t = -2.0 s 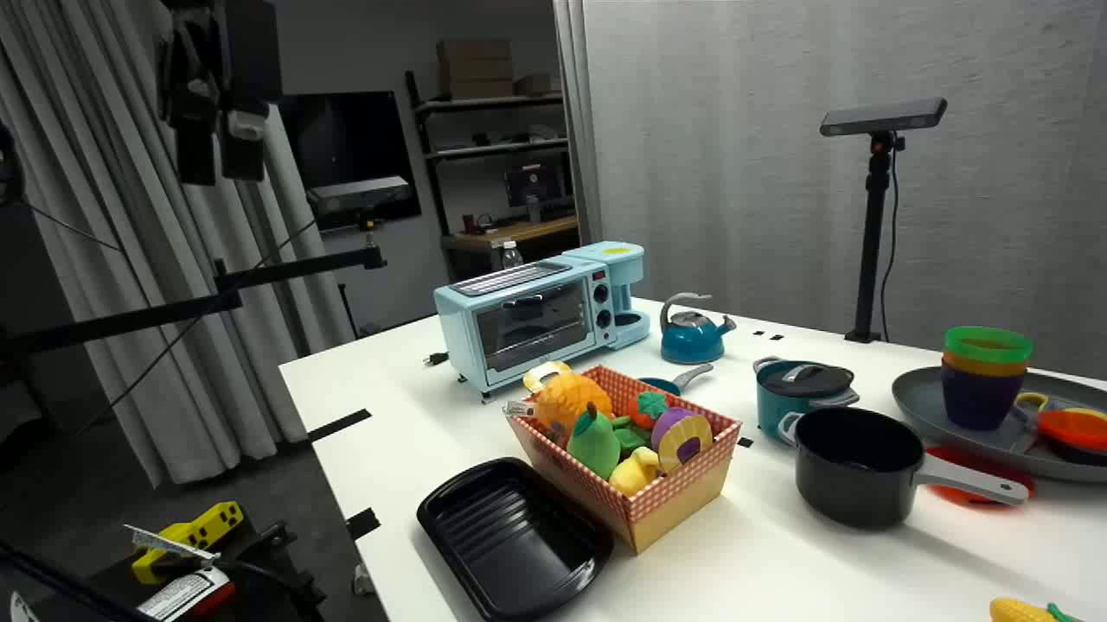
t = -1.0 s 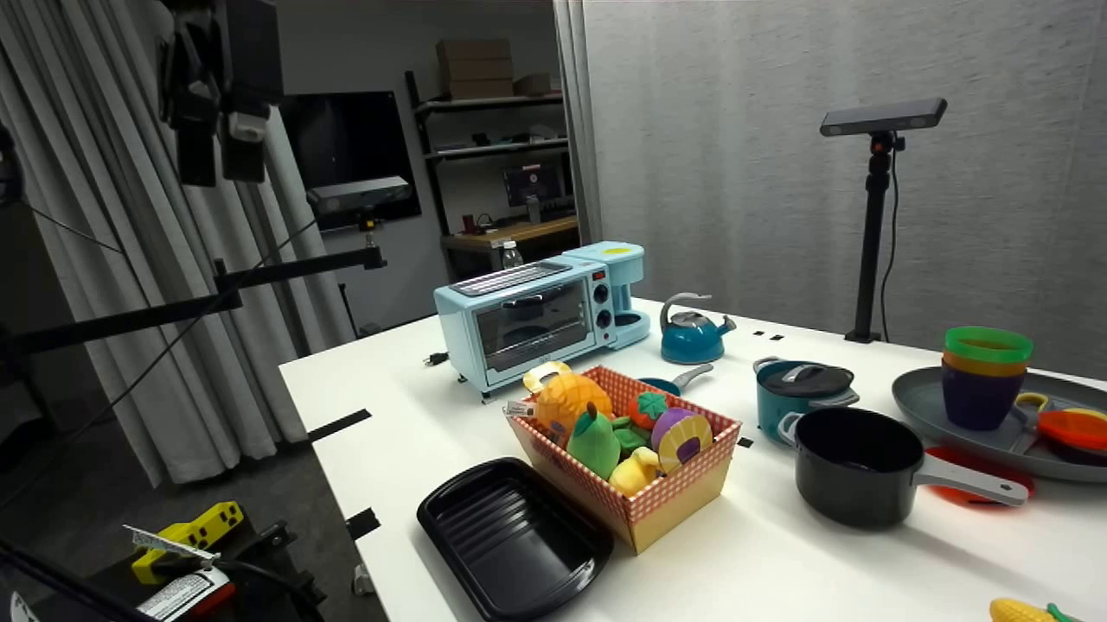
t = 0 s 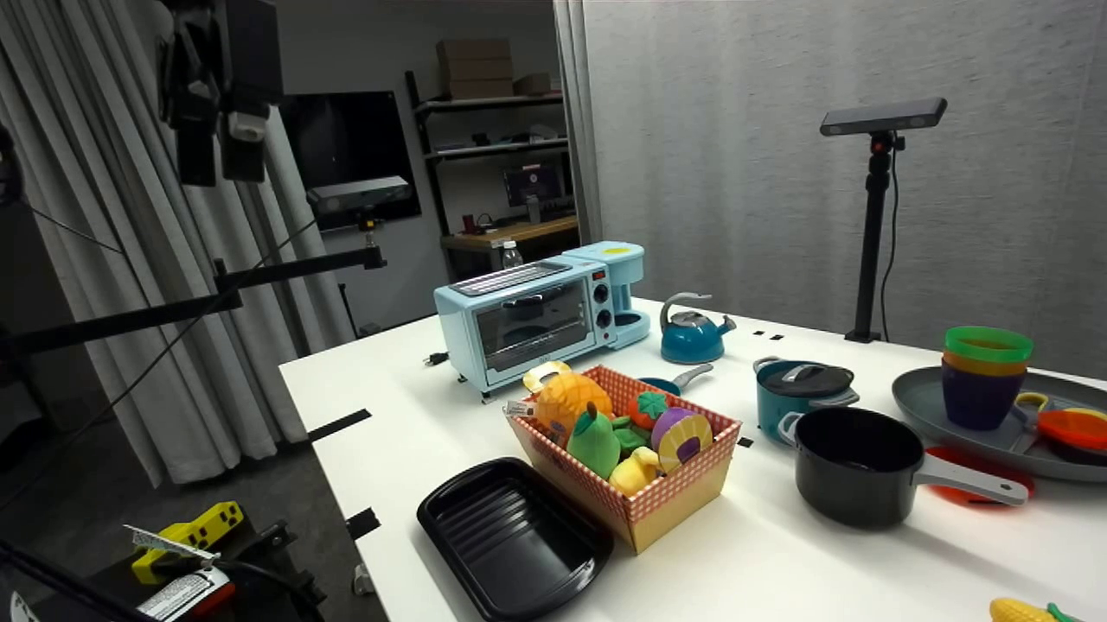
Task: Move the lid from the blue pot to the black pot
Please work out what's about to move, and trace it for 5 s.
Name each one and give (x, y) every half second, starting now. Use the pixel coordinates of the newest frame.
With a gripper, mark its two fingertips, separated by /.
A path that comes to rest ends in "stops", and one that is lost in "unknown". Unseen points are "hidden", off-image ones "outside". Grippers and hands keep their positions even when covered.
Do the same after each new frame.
gripper: (243, 177)/(200, 184) (243, 177)/(200, 184) (245, 179)/(203, 185) (309, 168)/(278, 185) (337, 164)/(319, 185) (338, 168)/(320, 187) (340, 163)/(323, 183) (440, 31)/(398, 85) (447, 35)/(403, 89) (458, 40)/(413, 92) (642, 140)/(570, 161)

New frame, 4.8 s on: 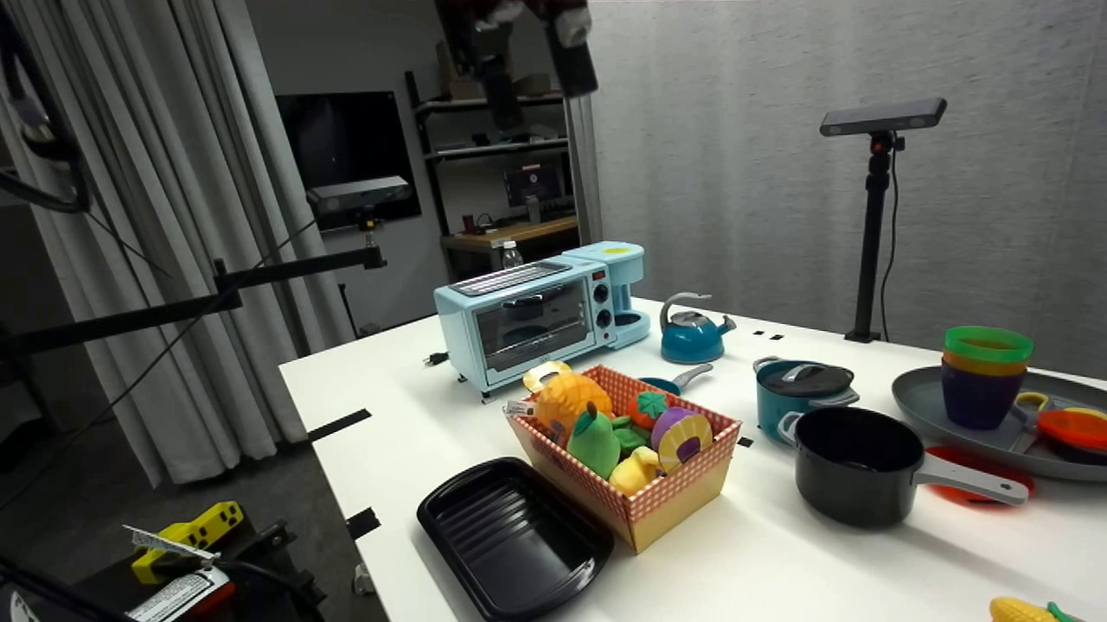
gripper: (583, 91)/(517, 126) (678, 185)/(608, 196) (697, 202)/(630, 210) (699, 209)/(631, 216) (730, 258)/(664, 259) (764, 269)/(705, 270) (784, 266)/(725, 268) (786, 278)/(728, 279) (799, 321)/(744, 316) (818, 350)/(764, 342) (831, 358)/(776, 351)

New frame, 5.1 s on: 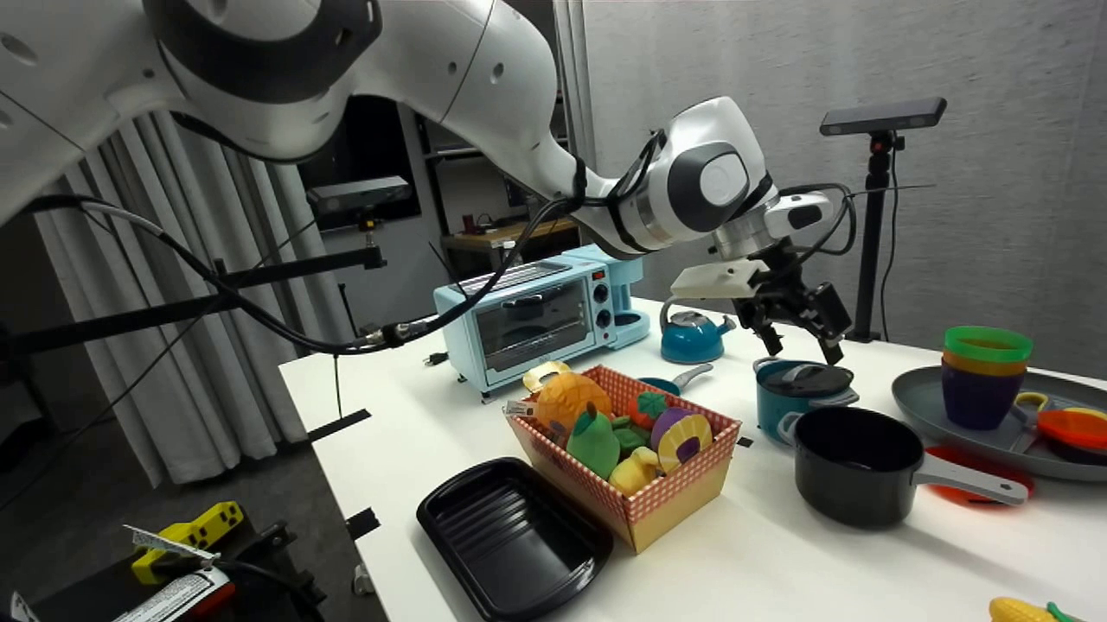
dark pot lid with gray handle: (804, 377) (804, 377) (806, 377) (815, 377) (823, 354) (854, 317) (860, 348) (855, 383) (845, 411) (845, 419) (853, 427)
gripper: (833, 360)/(778, 353) (834, 366)/(779, 359) (834, 371)/(796, 366) (830, 368)/(820, 367) (840, 345)/(831, 343) (871, 295)/(860, 294) (883, 336)/(872, 334) (878, 372)/(867, 368) (866, 399)/(855, 395) (864, 404)/(853, 398) (871, 410)/(860, 404)

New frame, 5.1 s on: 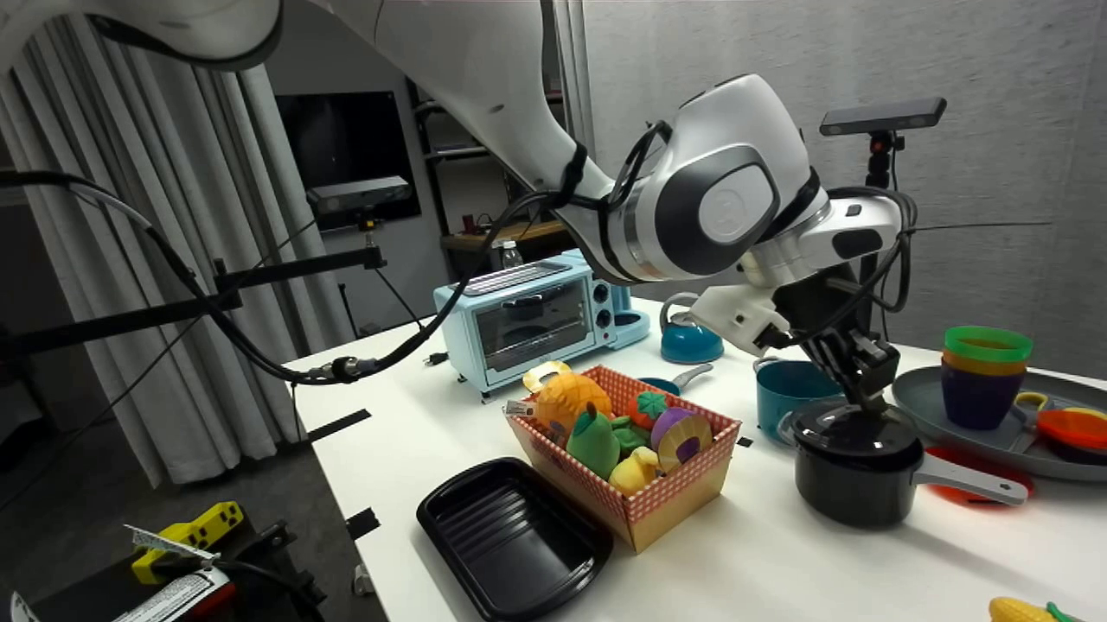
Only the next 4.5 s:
gripper: (874, 411)/(863, 405) (888, 419)/(865, 406) (899, 413)/(842, 384) (855, 336)/(798, 318) (766, 265)/(711, 260) (692, 238)/(638, 239) (662, 228)/(607, 233) stops

